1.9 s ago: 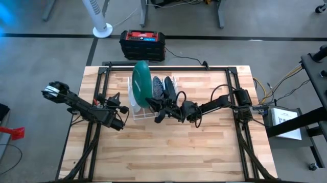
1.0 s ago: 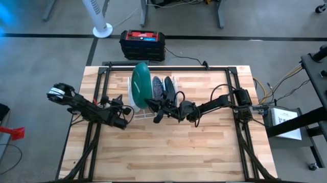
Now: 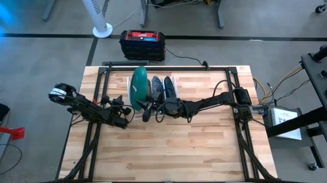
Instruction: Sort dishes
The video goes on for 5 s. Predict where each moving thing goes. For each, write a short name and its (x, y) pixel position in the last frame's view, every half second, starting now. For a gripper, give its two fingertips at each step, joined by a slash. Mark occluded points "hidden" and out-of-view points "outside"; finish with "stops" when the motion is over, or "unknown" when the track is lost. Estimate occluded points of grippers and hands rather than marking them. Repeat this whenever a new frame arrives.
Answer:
robot's right gripper: (135, 100)/(138, 95) (137, 97)/(140, 94) (140, 95)/(145, 88) (147, 95)/(153, 87) (155, 102)/(159, 94) (148, 109)/(148, 109) (145, 107)/(145, 107) (145, 102)/(145, 102) (146, 105)/(146, 105) (155, 95)/(157, 93) (147, 91)/(153, 86)

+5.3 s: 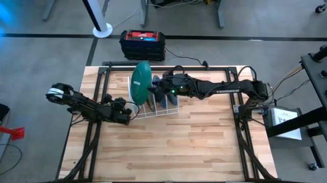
large green plate: (141, 83) (141, 83) (139, 83) (139, 82) (139, 82) (143, 73) (150, 65) (163, 65) (172, 72) (172, 73) (171, 78)
robot's left gripper: (122, 98)/(122, 98) (122, 98)/(122, 98) (122, 98)/(122, 98) (122, 98)/(122, 98) (123, 98)/(123, 98) (123, 98)/(123, 98) (121, 98)/(121, 98) (120, 99)/(120, 99) (113, 98)/(113, 98) (121, 105)/(121, 105) (134, 118)/(134, 118)
robot's right gripper: (147, 88)/(152, 83) (146, 85)/(148, 83) (144, 87)/(147, 83) (142, 87)/(146, 82) (142, 84)/(144, 82) (142, 85)/(142, 85) (146, 82)/(146, 82) (160, 87)/(160, 87) (168, 89)/(168, 89) (170, 92)/(170, 92) (169, 100)/(169, 100)

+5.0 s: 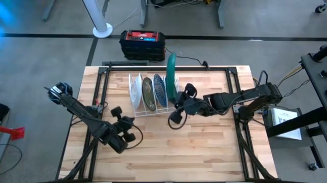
large green plate: (171, 78) (172, 84) (173, 86) stops
robot's left gripper: (134, 118)/(134, 118) (139, 116)/(139, 116) (140, 114)/(140, 114) (142, 109)/(142, 109) (141, 105)/(141, 105) (141, 103)/(141, 103) (142, 105)/(142, 105) (141, 99)/(141, 99) (140, 96)/(140, 96) (138, 95)/(138, 95) (138, 105)/(138, 105)
robot's right gripper: (169, 100)/(169, 100) (171, 108)/(171, 108) stops

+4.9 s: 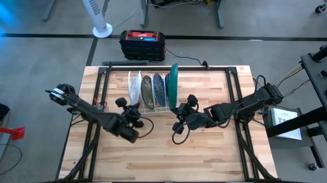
large green plate: (173, 87) (173, 87) (173, 88) (173, 88) (173, 89) (173, 89) (176, 90) (188, 99) (203, 112) (208, 114) (203, 115)
robot's left gripper: (140, 102)/(140, 102) (139, 108)/(139, 108) (139, 100)/(139, 100) (138, 94)/(138, 94) (136, 91)/(136, 91) (139, 96)/(139, 96) (140, 99)/(140, 99) (139, 102)/(139, 102) (131, 101)/(131, 101) (120, 90)/(120, 90) (114, 83)/(114, 83)
robot's right gripper: (171, 109)/(171, 109) (171, 111)/(171, 111) (171, 111)/(171, 111) (172, 111)/(172, 111) (172, 112)/(172, 112) (172, 112)/(172, 112) (176, 112)/(176, 112) (186, 120)/(186, 120) (204, 132)/(204, 132) (201, 132)/(201, 132) (191, 132)/(192, 131)

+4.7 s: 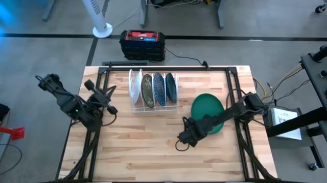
large green plate: (207, 114) (200, 116) stops
robot's left gripper: (116, 86)/(116, 86) (113, 83)/(113, 83) (113, 82)/(113, 82) (108, 80)/(108, 80) (110, 82)/(110, 82) (110, 75)/(110, 75) (107, 73)/(107, 73) (109, 76)/(109, 76) (111, 79)/(111, 79) (116, 83)/(116, 83) (111, 77)/(111, 77)
robot's right gripper: (199, 130)/(199, 130) (190, 134)/(192, 132) (184, 136)/(190, 131) (137, 118)/(142, 114) (133, 106)/(139, 104) (133, 105)/(140, 106) (135, 102)/(139, 105) (136, 98)/(141, 101) (135, 95)/(140, 98) (135, 94)/(140, 96) (136, 92)/(140, 94)

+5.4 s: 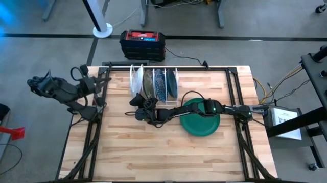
robot's left gripper: (111, 78)/(111, 78) (114, 80)/(114, 80) (111, 77)/(111, 77) (112, 80)/(112, 80) (115, 95)/(115, 95) (123, 101)/(123, 101) (126, 101)/(128, 104) (128, 101)/(131, 106) (126, 102)/(129, 107) (126, 101)/(130, 106) (126, 99)/(129, 103)
robot's right gripper: (138, 93)/(139, 93) (137, 94)/(137, 94) (133, 92)/(133, 92) (132, 90)/(132, 90) (132, 88)/(132, 88) (132, 89)/(132, 89) (132, 88)/(132, 88) (130, 88)/(130, 88) (126, 86)/(126, 86) (126, 88)/(126, 88) (149, 90)/(149, 90)

